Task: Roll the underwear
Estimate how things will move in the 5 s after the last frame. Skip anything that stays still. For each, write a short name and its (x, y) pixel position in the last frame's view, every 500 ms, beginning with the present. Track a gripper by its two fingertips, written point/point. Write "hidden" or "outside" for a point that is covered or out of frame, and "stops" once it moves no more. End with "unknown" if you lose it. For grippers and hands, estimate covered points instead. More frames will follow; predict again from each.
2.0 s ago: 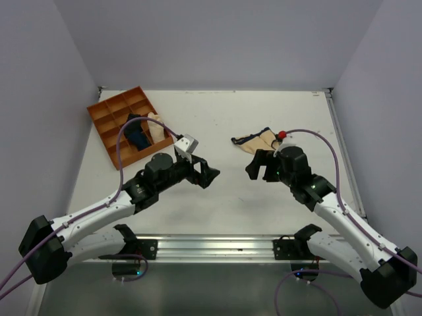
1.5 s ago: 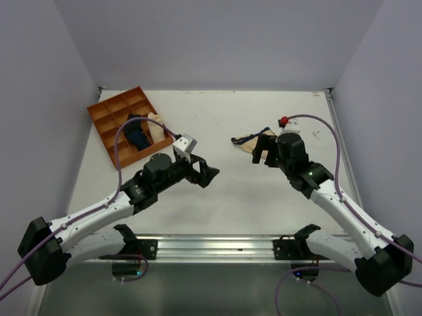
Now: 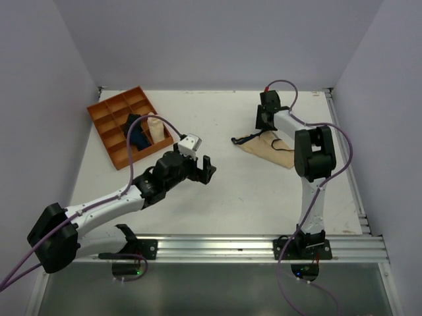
beige underwear with navy trim: (268, 147) (268, 146) (269, 147) (270, 148) (271, 149) (272, 150) (272, 151) (264, 179) (266, 191) (266, 189) (264, 184)
robot's left gripper: (196, 158)/(215, 167) (194, 145)/(213, 148) (197, 147)/(215, 150) (195, 145)/(213, 148) (195, 145)/(213, 148) (195, 146)/(213, 148) (194, 146)/(211, 148) (191, 149)/(207, 150) (213, 181)/(224, 185) (230, 192)/(239, 198) (238, 203)/(239, 203)
robot's right gripper: (261, 128)/(270, 128) (261, 127)/(271, 128) (262, 122)/(269, 123) (264, 127)/(274, 128) (266, 128)/(277, 128) (272, 128)/(283, 130) (273, 131)/(273, 131) (252, 157)/(252, 157) (264, 172)/(264, 172) stops

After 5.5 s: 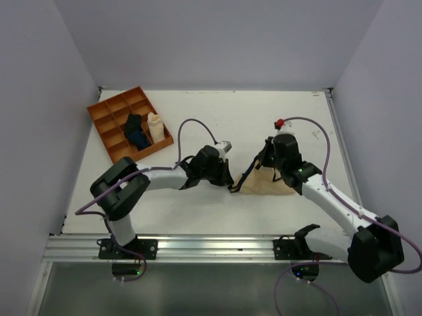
beige underwear with navy trim: (263, 178) (244, 148) (235, 166) (235, 167) (235, 167) (233, 167) (233, 167) (233, 168) (233, 168) (234, 169) (243, 176)
robot's left gripper: (233, 181)/(233, 181) (212, 133)/(212, 133) (200, 176)/(200, 176) (197, 168)/(205, 169) (202, 170)/(210, 172) (222, 165)/(231, 170) (241, 180)/(249, 187) (251, 184)/(259, 193) (257, 187)/(264, 197) (264, 193)/(266, 195) (276, 194)/(276, 194)
robot's right gripper: (260, 154)/(260, 154) (253, 119)/(253, 119) (261, 176)/(268, 178) (269, 173)/(278, 177) (270, 177)/(277, 181) (273, 173)/(279, 177) (267, 172)/(273, 175) (269, 178)/(269, 178) (269, 178)/(269, 178) (270, 177)/(270, 177) (284, 176)/(284, 176)

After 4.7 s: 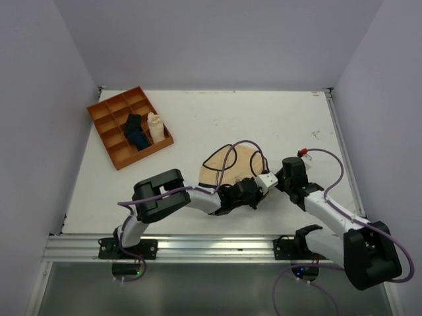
beige underwear with navy trim: (235, 170) (242, 178) (240, 183) (233, 185) (228, 186) (227, 186) (226, 186) stops
robot's left gripper: (266, 195)/(266, 195) (273, 192)/(273, 192) (243, 188)/(243, 188) (228, 193)/(229, 194) (207, 178)/(214, 181) (201, 188)/(205, 188) (205, 188)/(205, 188) (202, 186)/(206, 186) (205, 180)/(211, 181) (206, 189)/(211, 190) (204, 187)/(210, 188)
robot's right gripper: (272, 178)/(272, 178) (282, 172)/(282, 172) (249, 167)/(249, 167) (227, 168)/(227, 168) (221, 171)/(221, 171) (217, 174)/(217, 174) (210, 178)/(210, 178) (200, 174)/(206, 173) (220, 180)/(224, 179) (229, 187)/(233, 187) (227, 160)/(230, 160)

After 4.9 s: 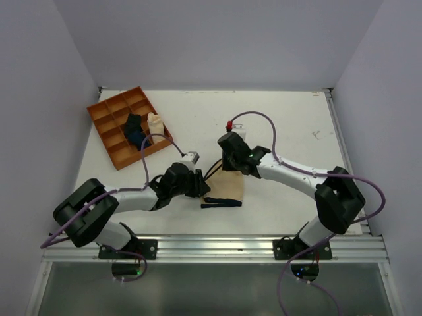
beige underwear with navy trim: (224, 184) (225, 181) (223, 180) (223, 180) (224, 180) (224, 180) (225, 179) (229, 173) (233, 170) (238, 169) (240, 169)
robot's left gripper: (204, 187)/(210, 188) (203, 186)/(209, 187) (202, 176)/(210, 177) (204, 176)/(211, 177) (206, 173)/(206, 173) (202, 179)/(204, 179) (203, 165)/(206, 165) (203, 167)/(206, 167) (204, 162)/(207, 163) (216, 149)/(220, 149) (217, 148)/(221, 149)
robot's right gripper: (224, 164)/(228, 164) (234, 158)/(238, 158) (233, 153)/(239, 153) (232, 152)/(238, 151) (239, 169)/(246, 168) (231, 171)/(238, 171) (232, 181)/(238, 181) (229, 199)/(233, 199) (255, 180)/(259, 181) (233, 169)/(240, 169) (223, 174)/(228, 174)

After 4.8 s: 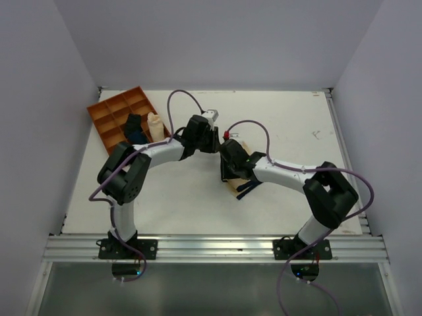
robot's left gripper: (216, 147)/(220, 147) (219, 147)/(224, 148) (220, 149)/(224, 150) (219, 153)/(224, 153) (221, 155)/(226, 156) (224, 154)/(225, 155) stops
robot's right gripper: (224, 173)/(229, 173) (222, 173)/(225, 173) (225, 172)/(225, 172) (238, 181)/(238, 181) (233, 176)/(237, 175) (233, 177)/(235, 177) (235, 174)/(235, 174) (232, 177)/(235, 177) (233, 176)/(233, 176) (234, 174)/(234, 174) (232, 177)/(232, 177)

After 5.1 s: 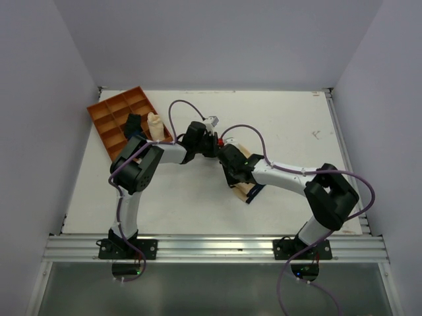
robot's left gripper: (224, 153)/(224, 153) (224, 152)/(224, 152) (216, 152)/(220, 152) (221, 165)/(226, 166) (222, 173)/(227, 174) (224, 173)/(229, 175) (228, 176)/(228, 176) (228, 173)/(228, 173) (226, 173)/(228, 174) (215, 175)/(221, 177) (222, 188)/(229, 189)
robot's right gripper: (232, 178)/(232, 178) (229, 185)/(229, 185) (229, 181)/(233, 180) (243, 192)/(249, 190) (243, 194)/(249, 193) (240, 192)/(246, 191) (239, 195)/(243, 194) (241, 195)/(241, 195) (229, 199)/(231, 198) (234, 189)/(239, 188) (250, 180)/(255, 180)

